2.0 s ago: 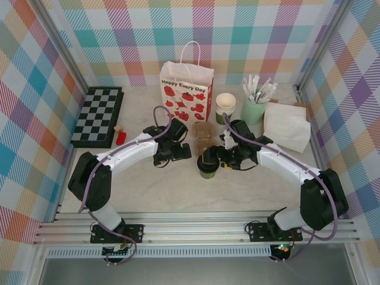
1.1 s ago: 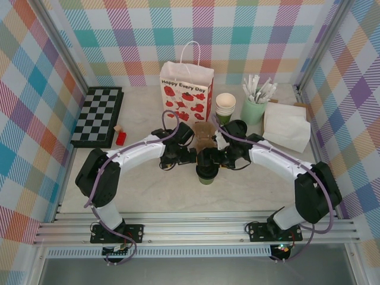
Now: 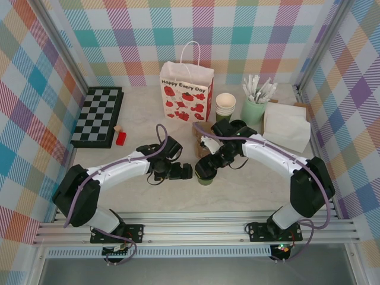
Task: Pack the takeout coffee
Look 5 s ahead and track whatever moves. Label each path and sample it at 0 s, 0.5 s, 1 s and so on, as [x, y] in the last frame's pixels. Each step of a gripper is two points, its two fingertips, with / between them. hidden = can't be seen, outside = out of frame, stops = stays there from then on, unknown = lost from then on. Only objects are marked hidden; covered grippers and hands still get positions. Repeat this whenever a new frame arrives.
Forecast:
green coffee cup with black lid: [205, 173] [205, 173] [220, 166] [231, 148] [237, 132] [237, 126] [236, 123] stops
stack of black lids: [237, 128] [237, 128] hidden [237, 127] [235, 120] [234, 115] stops
robot's left gripper: [168, 177]/[188, 176] [170, 178]/[190, 177] [174, 174]/[194, 173] [164, 165]/[185, 162] [160, 164]/[181, 160] [159, 163]/[180, 159] [158, 163]/[179, 159] [159, 161]/[179, 157] [160, 160]/[181, 156] [170, 142]/[188, 136] [192, 133]/[198, 132]
robot's right gripper: [199, 174]/[214, 166] [200, 175]/[214, 167] [212, 166]/[226, 163] [225, 144]/[241, 147] [231, 123]/[246, 129] [231, 118]/[246, 125] [230, 115]/[246, 123] [229, 116]/[247, 124] [230, 112]/[248, 121] [231, 120]/[252, 128] [222, 137]/[242, 144]

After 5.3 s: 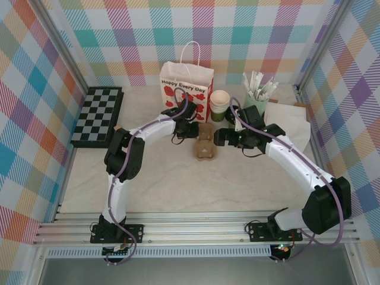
brown cardboard cup carrier: [205, 141] [202, 152] [199, 161] [200, 162] [201, 162] [207, 161] [210, 160] [212, 157] [230, 148] [235, 123] [236, 122]
paper bag with red print: [186, 93] [186, 93] [186, 93] [186, 93] [186, 93] [186, 93] [186, 93] [186, 93] [175, 126] [186, 137] [186, 137]
robot's left gripper: [193, 135]/[194, 134] [196, 146]/[198, 147] [173, 138]/[190, 141] [124, 143]/[146, 135] [116, 144]/[137, 132] [134, 110]/[155, 101] [148, 73]/[166, 69] [159, 76]/[161, 76] [150, 106]/[150, 106] [155, 137]/[159, 133] [142, 113]/[164, 116]
robot's right gripper: [216, 140]/[236, 141] [202, 162]/[216, 150] [198, 168]/[210, 156] [196, 166]/[207, 158] [199, 166]/[206, 161] [206, 161]/[207, 160] [211, 161]/[212, 160] [211, 158]/[213, 158] [227, 149]/[229, 149] [232, 124]/[233, 124] [235, 121]/[237, 121]

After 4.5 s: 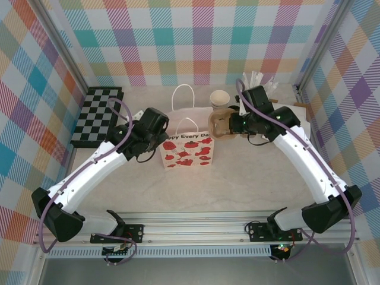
brown cardboard cup carrier: [235, 123] [236, 122] [230, 117] [212, 107] [203, 107] [200, 114] [198, 122] [196, 130] [196, 138] [196, 142] [195, 142]
paper bag with red print: [186, 137] [186, 137] [186, 137] [186, 136] [189, 140] [192, 145] [194, 146] stops
robot's left gripper: [155, 137]/[160, 133] [142, 113]/[164, 116] [169, 102]/[177, 107] [176, 105]/[176, 105] [179, 113]/[179, 113] [177, 116]/[177, 116] [176, 110]/[176, 110] [181, 112]/[181, 112] [177, 113]/[177, 113] [177, 114]/[177, 114] [155, 126]/[169, 127]
robot's right gripper: [232, 124]/[233, 124] [235, 121]/[237, 121] [234, 122]/[236, 122] [212, 105]/[214, 106] [189, 111]/[191, 112] [192, 119]/[194, 119] [198, 132]/[200, 132] [198, 134]/[200, 134] [199, 139]/[200, 139] [199, 147]/[200, 147] [197, 151]/[198, 150]

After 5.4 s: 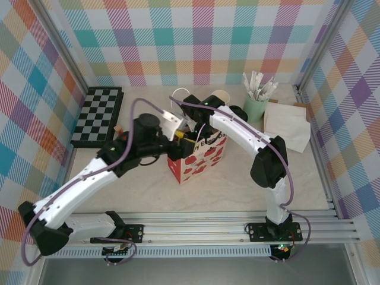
brown cardboard cup carrier: [195, 142] hidden hidden hidden [194, 148] [193, 149] [193, 153] [194, 156] stops
paper bag with red print: [195, 148] [195, 148] [194, 151] [194, 154] [193, 156] [191, 154] [192, 153] [192, 151] stops
robot's left gripper: [187, 137]/[195, 144] [196, 130]/[202, 134] [202, 129]/[202, 129] [203, 151]/[203, 151] [192, 140]/[201, 154] [145, 111]/[163, 108] [164, 111]/[164, 111] [164, 111]/[164, 111] [166, 110]/[166, 110] stops
robot's right gripper: [194, 151]/[196, 150] [194, 151]/[196, 151] [196, 150]/[197, 149] [191, 152]/[192, 152] [193, 159]/[194, 158] [192, 158]/[194, 158] [195, 162]/[196, 161] [196, 163]/[198, 162] [199, 167]/[200, 166] [197, 169]/[201, 166] [194, 169]/[202, 164]

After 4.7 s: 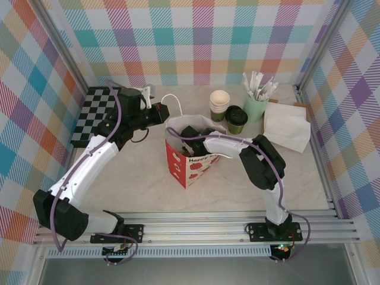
robot's left gripper: [168, 110]/[168, 110] [169, 112]/[169, 112] [170, 113]/[170, 113] [170, 113]/[170, 113] [171, 113]/[171, 113] [171, 114]/[171, 114] [172, 114]/[172, 114] [171, 115]/[171, 115] [172, 115]/[172, 115] [174, 115]/[174, 115] [176, 113]/[176, 113]
robot's right gripper: [196, 169]/[201, 165] [193, 169]/[204, 162] [190, 160]/[202, 154] [201, 163]/[201, 163] [202, 164]/[202, 163] [202, 170]/[202, 170] [201, 165]/[202, 165] [201, 162]/[201, 162] [194, 156]/[200, 153] [177, 127]/[198, 118] [209, 125]/[230, 119]

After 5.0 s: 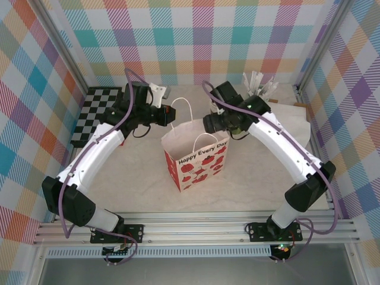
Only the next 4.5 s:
paper bag with red print: [195, 154] [195, 143] [188, 155] [165, 143] [165, 143] [168, 144] [183, 147] [188, 142] [185, 142] [184, 142]
robot's left gripper: [176, 113]/[176, 113] [180, 108]/[180, 108] [147, 108]/[169, 109] [130, 131]/[154, 128] [138, 126]/[153, 124] [144, 126]/[150, 125] [155, 112]/[169, 112] [136, 115]/[158, 117] [134, 131]/[153, 119] [122, 136]/[142, 123]
robot's right gripper: [209, 125]/[230, 120] [218, 131]/[219, 131] [210, 143]/[221, 146] [202, 129]/[221, 120] [192, 102]/[210, 96] [179, 110]/[183, 109] [202, 118]/[202, 118] [218, 131]/[218, 131] [200, 128]/[218, 138] [208, 122]/[223, 112]

